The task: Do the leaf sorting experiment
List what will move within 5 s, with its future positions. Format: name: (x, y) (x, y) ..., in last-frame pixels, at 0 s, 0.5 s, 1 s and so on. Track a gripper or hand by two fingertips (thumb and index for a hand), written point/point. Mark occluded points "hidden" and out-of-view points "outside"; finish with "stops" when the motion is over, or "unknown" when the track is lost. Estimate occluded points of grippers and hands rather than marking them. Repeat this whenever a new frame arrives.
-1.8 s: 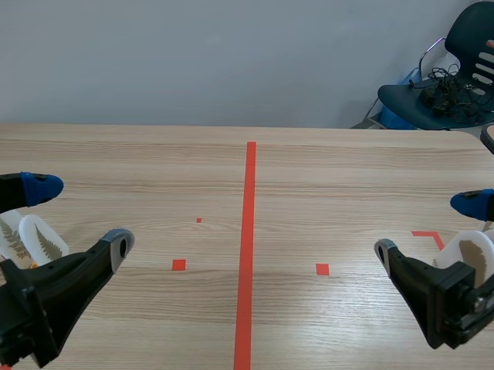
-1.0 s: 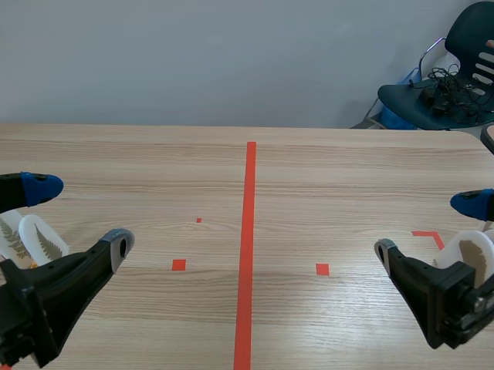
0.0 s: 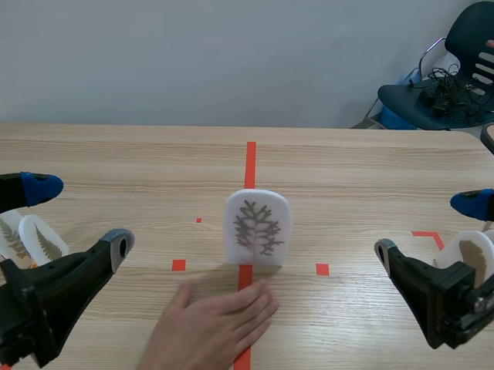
large white card with branching leaf: (258, 228) (258, 228) (256, 221) (254, 210) (251, 198) (147, 219) (44, 241) (22, 246) stops
tall white card with narrow leaf: hidden hidden hidden hidden hidden hidden hidden hidden hidden (245, 268) (250, 254)
human hand: (188, 283)/(265, 283) outside outside outside outside outside outside outside outside (222, 268)/(269, 258) outside
robot's left gripper: (62, 188)/(124, 230) (118, 213)/(174, 256) (201, 228)/(244, 264) (257, 214)/(269, 224) (254, 190)/(256, 190) (109, 212)/(111, 212) (28, 230)/(30, 229) (0, 223)/(53, 214) (72, 86)/(129, 116) (117, 178)/(166, 213) (116, 179)/(166, 215)
robot's right gripper: (376, 237)/(450, 198) (376, 237)/(450, 198) (376, 237)/(450, 198) (376, 237)/(450, 198) (376, 237)/(450, 198) (376, 237)/(450, 197) (376, 237)/(450, 197) (376, 222)/(450, 183) (379, 218)/(455, 181) (379, 218)/(454, 181) (371, 222)/(444, 181)

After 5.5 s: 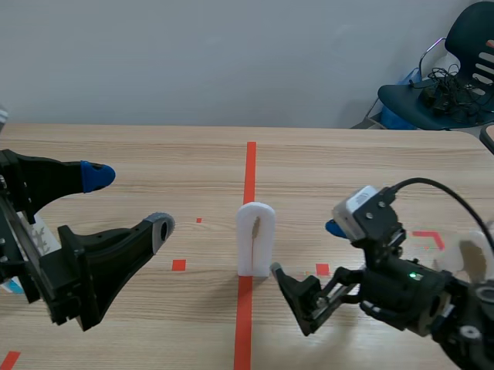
tall white card with narrow leaf: (255, 239) (270, 235) (343, 218) (418, 231) (452, 255) (450, 264) stops
robot's left gripper: (115, 177)/(166, 215) (111, 176)/(164, 211) (111, 176)/(164, 211) (111, 176)/(164, 212) (111, 176)/(164, 211) (111, 173)/(163, 208) (111, 173)/(163, 208) (139, 205)/(188, 246) (199, 242)/(241, 282) (243, 239)/(262, 255) (249, 244)/(250, 245)
robot's right gripper: (271, 262)/(323, 224) (233, 254)/(252, 239) (288, 202)/(293, 199) (447, 226)/(454, 225) (446, 250)/(455, 249) (441, 179)/(484, 174) (412, 151)/outside (411, 160)/outside stops

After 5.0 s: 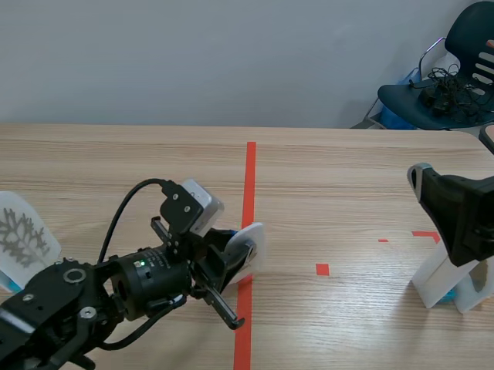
large white card with branching leaf: (22, 246) (17, 246) (12, 246) (7, 247) (6, 249) stops
small white card with brown leaf sprig: (244, 253) (174, 253) (105, 253) (49, 253) stops
small white card with green lobed leaf: hidden hidden hidden hidden hidden (256, 263) (256, 263) (256, 263) (257, 263) (230, 251) (109, 233)
robot's left gripper: (249, 244)/(250, 245) (97, 239)/(99, 239) (49, 234)/(51, 234) (24, 239)/(63, 233) outside/(47, 117) (51, 147)/(106, 184) (130, 226)/(176, 264) (214, 247)/(258, 286) (250, 248)/(266, 264) (248, 238)/(251, 240) (66, 225)/(69, 225)

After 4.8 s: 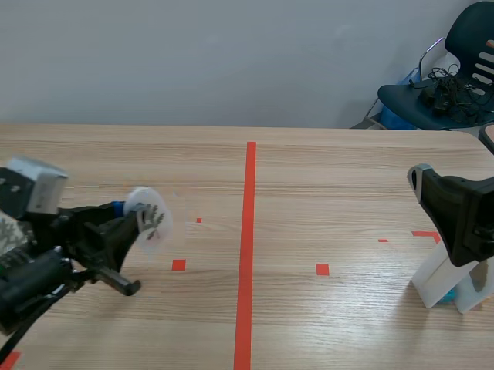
small white card with brown leaf sprig: (49, 253) (49, 253) (36, 257) stops
small white card with green lobed leaf: (148, 220) (49, 254) (53, 277) stops
small white card with solid olive leaf: hidden hidden (218, 306) (228, 297) (235, 289) (235, 289) (234, 287) (229, 275) (329, 258) (411, 279) hidden
robot's left gripper: (144, 208)/(146, 209) (37, 240)/(40, 240) (33, 258)/(57, 256) outside/(35, 171) (10, 166)/(61, 197) (7, 169)/(56, 204) (7, 168)/(55, 203) stops
robot's right gripper: (411, 162)/outside (411, 162)/outside (411, 162)/outside (411, 162)/outside (403, 169)/(490, 140) (269, 269)/(331, 229) (196, 318)/(244, 278) (219, 288)/(223, 285) (322, 269)/(327, 267) (409, 287)/(414, 287) (398, 257)/(436, 250)

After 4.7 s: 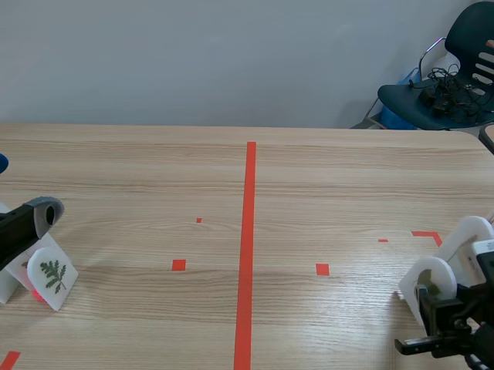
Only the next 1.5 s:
robot's right gripper: (419, 283)/(437, 281) (383, 188)/(428, 179) (352, 201)/(431, 161) (346, 217)/(423, 169)

